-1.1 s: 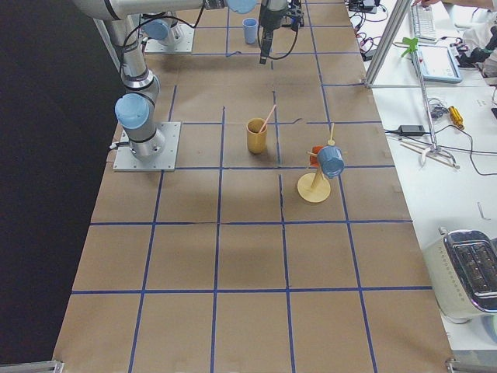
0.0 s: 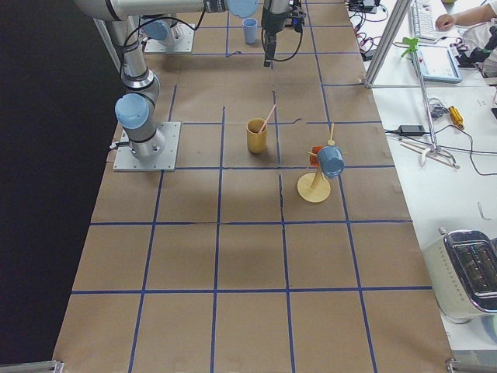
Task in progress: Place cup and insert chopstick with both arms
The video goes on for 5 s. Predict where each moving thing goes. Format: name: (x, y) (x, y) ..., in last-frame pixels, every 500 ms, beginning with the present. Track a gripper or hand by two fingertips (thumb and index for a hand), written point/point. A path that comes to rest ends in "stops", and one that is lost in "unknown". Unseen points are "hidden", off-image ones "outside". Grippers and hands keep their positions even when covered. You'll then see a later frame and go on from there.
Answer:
light blue cup: (250, 30) (250, 30) (250, 30) (250, 30) (251, 30) (252, 30) (262, 41) (269, 53) (272, 68) (273, 75) (273, 75)
pink chopstick: (264, 125) (264, 125) (264, 125) (264, 126) (263, 127) (263, 126) (264, 106) (265, 89) (265, 81) (269, 75) (276, 70)
left gripper: outside outside (247, 22)/(247, 19) (248, 22)/(248, 19) (249, 23)/(249, 20) (251, 24)/(251, 22) (262, 34)/(262, 32) (270, 46)/(270, 44) (272, 61)/(272, 58) (271, 56)/(271, 53) (270, 38)/(270, 35)
right gripper: (267, 67)/(267, 64) (271, 87)/(271, 85) (275, 108)/(275, 105) (276, 116)/(276, 113) (275, 114)/(275, 112) (275, 111)/(275, 108) (279, 88)/(279, 86) (282, 70)/(282, 68) (284, 63)/(284, 62) (289, 58)/(289, 57) (295, 54)/(295, 53)

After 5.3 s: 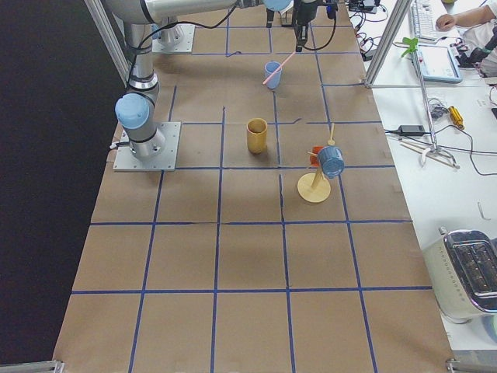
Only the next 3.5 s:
pink chopstick: (280, 68) (282, 60) (285, 52) (285, 55) (282, 65) stops
right gripper: (298, 52)/(298, 51) (300, 45)/(300, 43) (303, 38)/(303, 36) (303, 39)/(303, 37) (302, 49)/(302, 46) (299, 48)/(299, 45) (289, 54)/(289, 52) (278, 64)/(278, 62)
person's hand: (440, 27)/(436, 26) (441, 27)/(437, 25) (442, 26)/(438, 24) (441, 23)/(437, 22) (439, 19)/(435, 19) (440, 20)/(435, 19) (440, 17)/(435, 15) (439, 12)/(435, 9)

